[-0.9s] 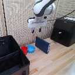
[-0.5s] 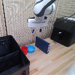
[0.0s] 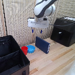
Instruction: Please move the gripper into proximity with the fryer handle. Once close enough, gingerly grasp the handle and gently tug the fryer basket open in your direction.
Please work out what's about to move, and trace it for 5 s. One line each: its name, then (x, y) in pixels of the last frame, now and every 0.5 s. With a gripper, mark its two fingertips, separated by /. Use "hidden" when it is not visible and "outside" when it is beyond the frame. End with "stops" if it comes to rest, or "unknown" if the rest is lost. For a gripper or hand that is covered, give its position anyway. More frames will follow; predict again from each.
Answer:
gripper: (41, 32)/(34, 32) (42, 33)/(35, 32) (43, 34)/(38, 33) (47, 33)/(42, 32) (52, 33)/(47, 32) (58, 33)/(53, 31) (61, 35)/(56, 33) (62, 36)/(57, 34) (61, 37)/(58, 35) (60, 37)/(58, 36) (60, 37)/(57, 37)

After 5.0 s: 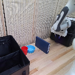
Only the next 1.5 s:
black air fryer basket: (62, 36) (60, 37) (58, 38) (56, 40)
gripper: (60, 37)/(57, 37) (58, 38)/(55, 37) (55, 40)/(52, 39) (51, 42)/(48, 41)

